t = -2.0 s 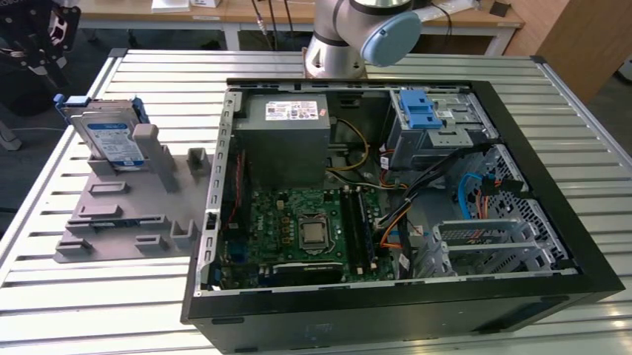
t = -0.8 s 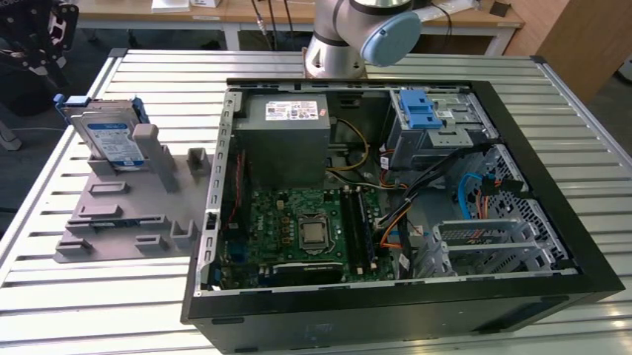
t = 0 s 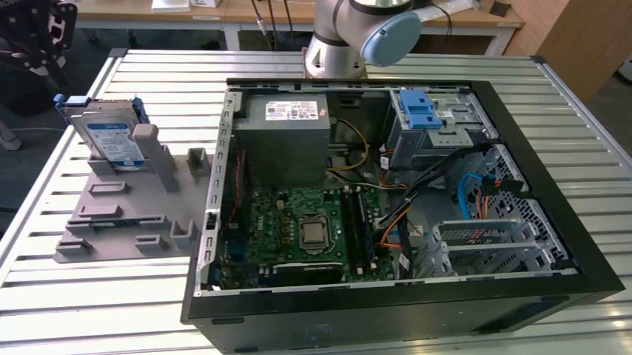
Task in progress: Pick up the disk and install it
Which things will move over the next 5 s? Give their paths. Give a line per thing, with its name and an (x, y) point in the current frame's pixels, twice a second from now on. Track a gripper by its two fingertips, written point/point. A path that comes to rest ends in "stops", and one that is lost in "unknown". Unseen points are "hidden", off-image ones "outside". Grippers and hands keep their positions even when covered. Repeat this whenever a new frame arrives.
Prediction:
gripper: (60, 86)/(59, 86) (60, 86)/(59, 86) (60, 86)/(60, 86) (62, 85)/(62, 85) (62, 85)/(62, 86) (62, 85)/(62, 86) (63, 85)/(63, 86) (63, 86)/(63, 86) (66, 83)/(60, 90) (70, 81)/(58, 96) (74, 81)/(58, 104)

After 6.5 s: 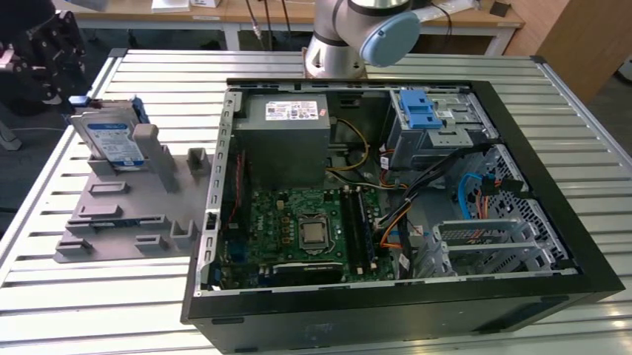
gripper: (82, 91)/(67, 113) (84, 95)/(69, 117) (86, 99)/(71, 122) (88, 103)/(74, 125) (90, 107)/(76, 128) (91, 110)/(79, 128) stops

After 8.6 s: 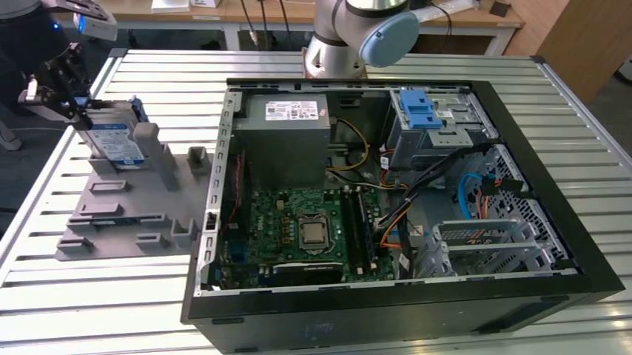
hard disk in blue caddy: (109, 131) (109, 131) (109, 131) (108, 130) (107, 128) (106, 126) (105, 124) (104, 122) (101, 119) (99, 116) (97, 112)
gripper: (90, 117)/(83, 129) (90, 117)/(83, 129) (90, 117)/(83, 129) (90, 115)/(82, 130) (89, 116)/(82, 128) (86, 112)/(80, 124) (84, 108)/(77, 120) (81, 104)/(74, 116) (78, 100)/(71, 112) (76, 96)/(69, 109) (75, 94)/(67, 106)

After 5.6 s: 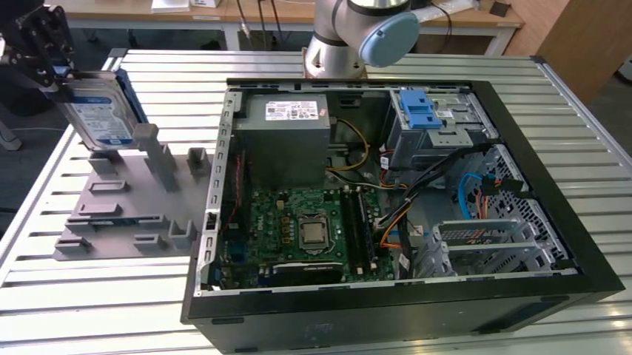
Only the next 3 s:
hard disk in blue caddy: (95, 109) (93, 106) (91, 102) (89, 99) (86, 95) (84, 92) (82, 89)
gripper: (71, 89)/(63, 101) (68, 84)/(60, 96) (65, 80)/(57, 92) (63, 76)/(55, 89) (61, 74)/(53, 86) (60, 71)/(51, 83) (58, 68)/(49, 80)

